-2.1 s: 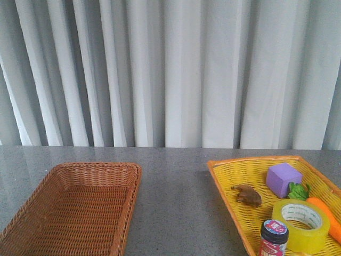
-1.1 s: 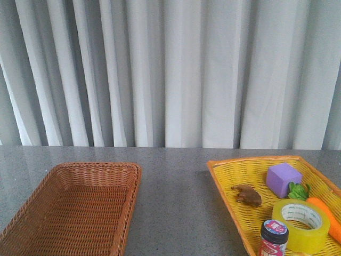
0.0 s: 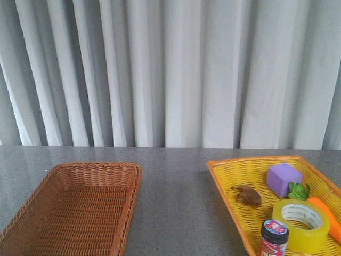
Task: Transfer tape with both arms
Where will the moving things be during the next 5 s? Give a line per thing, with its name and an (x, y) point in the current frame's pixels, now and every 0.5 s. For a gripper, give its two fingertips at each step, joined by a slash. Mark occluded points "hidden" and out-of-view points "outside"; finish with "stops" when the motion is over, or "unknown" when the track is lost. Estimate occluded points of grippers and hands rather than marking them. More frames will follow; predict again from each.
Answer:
yellow tape roll: (300, 226) (300, 226) (300, 226) (300, 226) (300, 226) (300, 226) (300, 227) (300, 171) (234, 153) (183, 197) (180, 234)
robot's right gripper: outside outside outside outside (322, 197)/outside (314, 218)/(338, 219) (314, 227)/(330, 228) (322, 182)/(333, 182) (234, 120)/(241, 119) (192, 210)/(198, 208) (190, 221)/(200, 217)

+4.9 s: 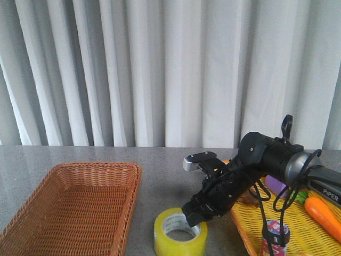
yellow tape roll: (181, 234) (180, 233) (180, 233) (180, 233) (180, 233) (180, 233) (180, 233) (180, 233) (180, 233) (176, 224) (149, 179)
robot's left gripper: outside outside outside outside (30, 222)/(43, 232) (107, 138)/(116, 148) (156, 185)/(164, 195) (161, 203)/(170, 212) (165, 217)/(174, 226) (171, 216)/(176, 221) (134, 145)/(140, 150)
robot's right gripper: (191, 222)/(200, 218) (191, 175)/(203, 171) (286, 59)/(303, 53) outside outside outside stops

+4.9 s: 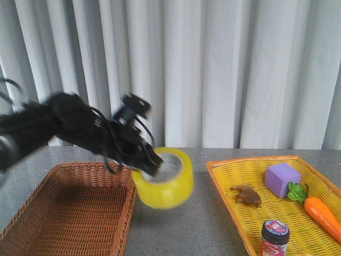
yellow tape roll: (163, 178) (82, 182) (81, 197) (79, 212) (79, 221) stops
robot's left gripper: (151, 157)/(157, 162) (73, 164)/(79, 169) (70, 193)/(76, 197) (66, 197)/(75, 202) (62, 196)/(73, 200) (37, 138)/(43, 140) outside outside outside outside outside

